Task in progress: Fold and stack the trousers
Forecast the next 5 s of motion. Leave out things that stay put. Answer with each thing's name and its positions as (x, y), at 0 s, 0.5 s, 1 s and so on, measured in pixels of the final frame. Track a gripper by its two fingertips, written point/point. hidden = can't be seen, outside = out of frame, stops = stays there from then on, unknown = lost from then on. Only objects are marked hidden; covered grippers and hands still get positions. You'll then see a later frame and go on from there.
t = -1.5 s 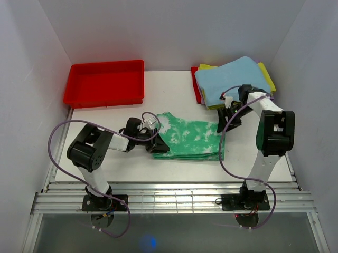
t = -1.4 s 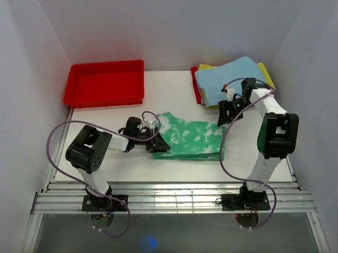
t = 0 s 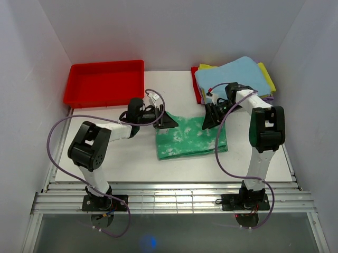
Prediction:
green tie-dye trousers: (191, 136) (190, 135) (190, 135) (189, 135) (190, 132) (194, 124) (199, 117) (213, 99) (232, 75) (233, 73) (235, 74)
robot's left gripper: (175, 126)/(178, 125) (170, 126)/(175, 124) (154, 128)/(163, 125) (150, 149)/(162, 144) (157, 148)/(168, 143) (160, 151)/(160, 151) (170, 133)/(170, 133) (195, 89)/(195, 89) (212, 83)/(212, 83) (198, 82)/(210, 87) (152, 54)/(168, 59)
robot's right gripper: (202, 129)/(208, 128) (201, 128)/(208, 128) (222, 131)/(234, 133) (216, 147)/(228, 152) (216, 148)/(218, 149) (216, 147)/(219, 148) (227, 125)/(230, 124) (252, 80)/(255, 80) (263, 78)/(267, 77) (260, 73)/(276, 72) (265, 62)/(285, 56)

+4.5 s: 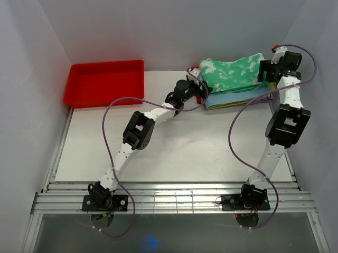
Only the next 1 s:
robot's left gripper: (202, 83)/(212, 88) (167, 54)/(182, 58) (127, 121)/(142, 124)
robot's right gripper: (258, 77)/(274, 76) (267, 56)/(287, 52) (235, 134)/(249, 130)

